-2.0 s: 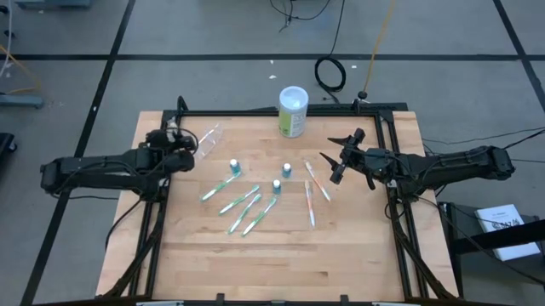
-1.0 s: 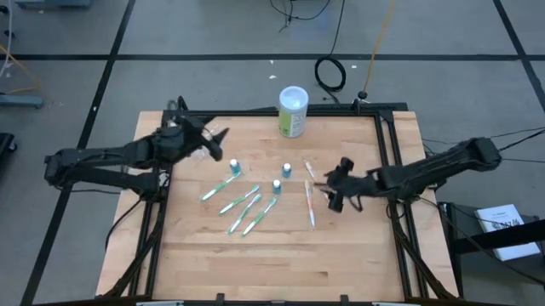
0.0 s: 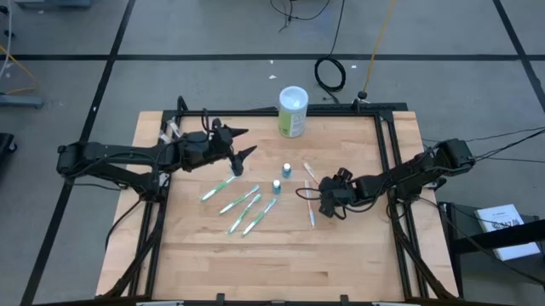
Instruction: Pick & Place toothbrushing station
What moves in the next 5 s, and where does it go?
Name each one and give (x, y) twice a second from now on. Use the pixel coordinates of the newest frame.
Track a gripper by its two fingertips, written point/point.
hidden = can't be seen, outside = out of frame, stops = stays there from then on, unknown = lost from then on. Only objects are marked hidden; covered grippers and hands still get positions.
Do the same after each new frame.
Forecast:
orange and white toothbrush: (317, 180) (317, 180) (317, 180) (317, 180) (317, 178) (312, 165) (305, 163) (299, 174) (294, 183) stops
robot's left gripper: (248, 130)/(257, 145) (224, 143)/(231, 158) (211, 151)/(216, 165) (211, 153)/(215, 167) (211, 153)/(215, 167) (211, 153)/(215, 167) (223, 151)/(227, 166) (246, 154)/(250, 172) (273, 163)/(275, 182) (284, 169)/(284, 189) (284, 173)/(284, 185)
robot's right gripper: (322, 194)/(327, 184) (326, 193)/(330, 185) (332, 194)/(336, 186) (332, 193)/(336, 186) (329, 187)/(330, 186) (327, 166)/(327, 165) (307, 173)/(307, 173) (304, 184)/(304, 184) stops

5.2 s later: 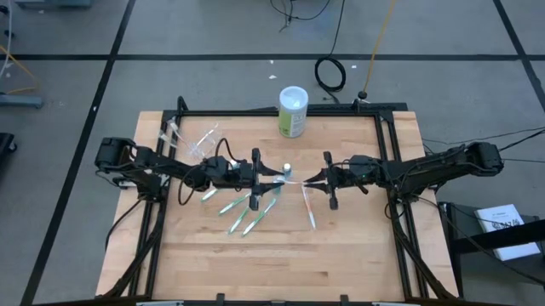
orange and white toothbrush: (294, 182) (293, 180) (279, 168) (239, 143) (204, 135) hidden hidden hidden hidden hidden hidden
robot's left gripper: (284, 175)/(284, 183) (284, 177)/(284, 180) (274, 166)/(274, 167) (230, 135)/(231, 136) (194, 128)/(195, 128) (198, 145)/(198, 146) (168, 132)/(169, 132) (164, 131)/(165, 131) (173, 131)/(174, 131) (175, 126)/(176, 126) (178, 133)/(179, 133)
robot's right gripper: (304, 183)/(304, 182) (304, 182)/(304, 181) (313, 173)/(316, 161) (321, 169)/(325, 155) (325, 163)/(331, 150) stops

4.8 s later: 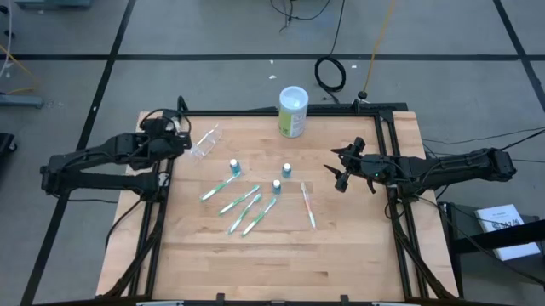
robot's left gripper: (173, 129)/(174, 129) (178, 136)/(179, 136) (175, 137)/(181, 137) (167, 131)/(182, 131) (177, 124)/(189, 125) (195, 139)/(207, 142) (170, 141)/(184, 141) (157, 139)/(171, 138) (151, 139)/(165, 137) (156, 138)/(170, 138) (189, 130)/(202, 136)
robot's right gripper: (325, 163)/(331, 151) (325, 163)/(331, 151) (325, 163)/(331, 151) (325, 163)/(331, 151) (325, 164)/(331, 151) (325, 164)/(331, 151) (325, 164)/(331, 151) (325, 164)/(331, 151) (325, 164)/(331, 151) (325, 164)/(331, 151) (316, 182)/(320, 170)

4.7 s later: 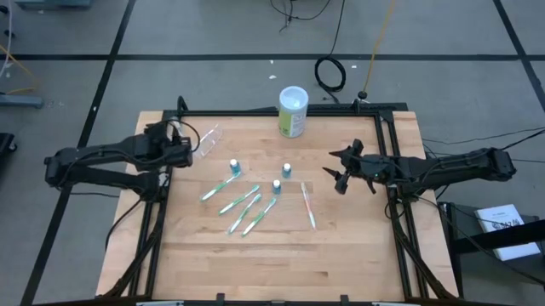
orange and white toothbrush: (308, 205) (308, 205) (308, 205) (311, 200) (313, 196) (314, 196) (314, 196) (314, 196) (313, 196) (310, 194) (300, 185)
robot's left gripper: (160, 136)/(174, 136) (207, 139)/(218, 149) (235, 181)/(236, 197) (234, 179)/(235, 194) (238, 176)/(240, 191) (243, 170)/(246, 184) (243, 165)/(246, 179) stops
robot's right gripper: (323, 166)/(329, 154) (308, 193)/(311, 179) (302, 229)/(302, 215) (321, 223)/(324, 211) (324, 208)/(327, 194) (330, 207)/(332, 194) (330, 209)/(332, 198) (331, 208)/(332, 202) (331, 205)/(331, 203) (329, 200)/(329, 199) (315, 187)/(315, 187)

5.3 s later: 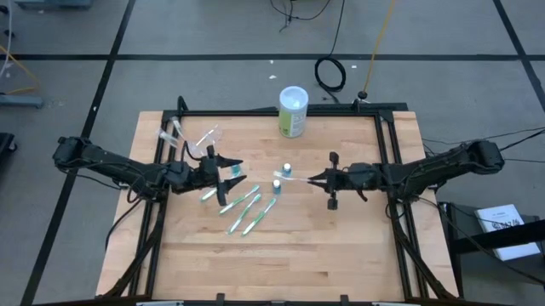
orange and white toothbrush: (294, 178) (295, 185) (295, 185) (295, 185) (295, 185) (295, 185) (295, 185) (295, 185) (292, 182) (287, 177) (283, 171)
robot's left gripper: (243, 161)/(247, 175) (253, 167)/(255, 182) (268, 167)/(269, 183) (284, 174)/(284, 190) (284, 174)/(284, 190) (284, 174)/(284, 190) (284, 178)/(284, 187) (284, 179)/(284, 186) (284, 181)/(284, 184) stops

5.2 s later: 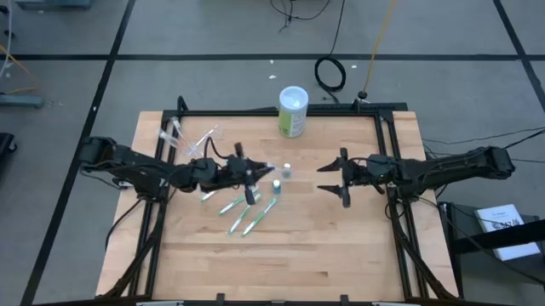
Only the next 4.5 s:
orange and white toothbrush: (281, 169) (237, 147) (202, 135) (187, 134) hidden (174, 137) (176, 140) (179, 144) (181, 147) (184, 151)
robot's left gripper: (274, 166)/(274, 167) (233, 141)/(234, 143) (193, 128)/(194, 128) (181, 125)/(182, 126) (168, 131)/(170, 131) (167, 124)/(168, 124) (163, 129)/(165, 129) (167, 135)/(168, 135) (169, 135)/(170, 135) (171, 138)/(172, 138)

